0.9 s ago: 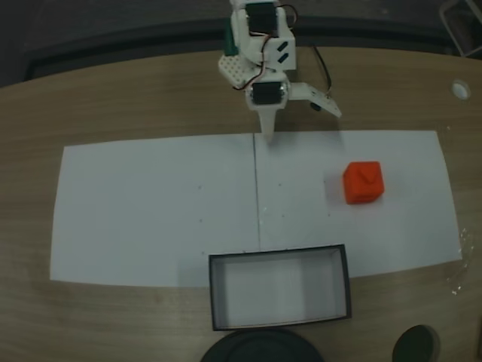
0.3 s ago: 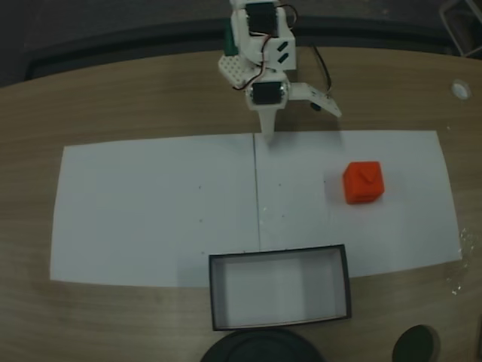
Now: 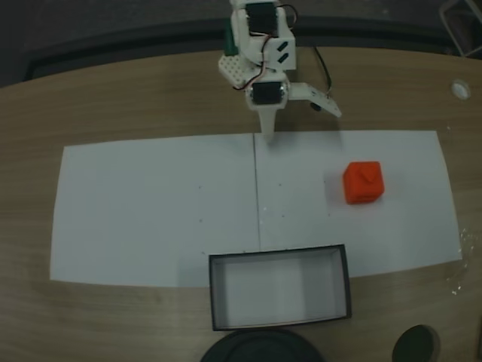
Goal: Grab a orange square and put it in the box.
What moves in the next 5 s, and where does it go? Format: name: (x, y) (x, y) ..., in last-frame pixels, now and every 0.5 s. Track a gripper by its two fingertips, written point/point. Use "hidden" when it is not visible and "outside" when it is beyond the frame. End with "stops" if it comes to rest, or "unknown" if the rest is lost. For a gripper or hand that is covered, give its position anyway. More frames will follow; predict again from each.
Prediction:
orange cube: (363, 183) (363, 183) (363, 183) (363, 183) (363, 183) (363, 183) (363, 183) (361, 177) (359, 171) (358, 166) (358, 165)
gripper: (271, 155)/(271, 155) (271, 155)/(271, 155) (291, 160)/(291, 160) (297, 140)/(289, 142) (358, 139)/(329, 123) (377, 162)/(336, 139) (371, 186)/(336, 155) (368, 202)/(348, 182) (362, 219)/(358, 213) (380, 183)/(346, 147) (366, 172)/(334, 140)

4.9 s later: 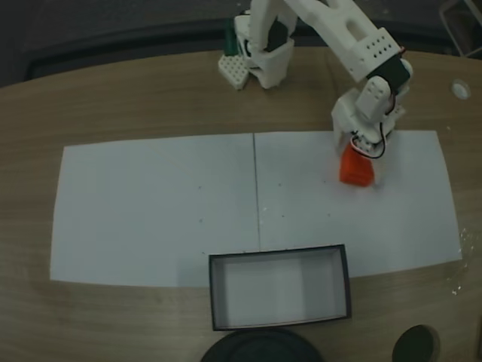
orange cube: (358, 166) (359, 160) (348, 156) (348, 162) (350, 169) (345, 181) (327, 211) (299, 259) (301, 280) (315, 285) (315, 285)
gripper: (367, 171)/(334, 139) (369, 164)/(335, 134) (376, 152)/(352, 135) (367, 167)/(331, 139) (362, 176)/(326, 148) (368, 182)/(350, 169) (371, 231)/(350, 215) (323, 306)/(311, 283) (324, 289)/(305, 244) (362, 186)/(362, 186) (294, 46)/(294, 46)

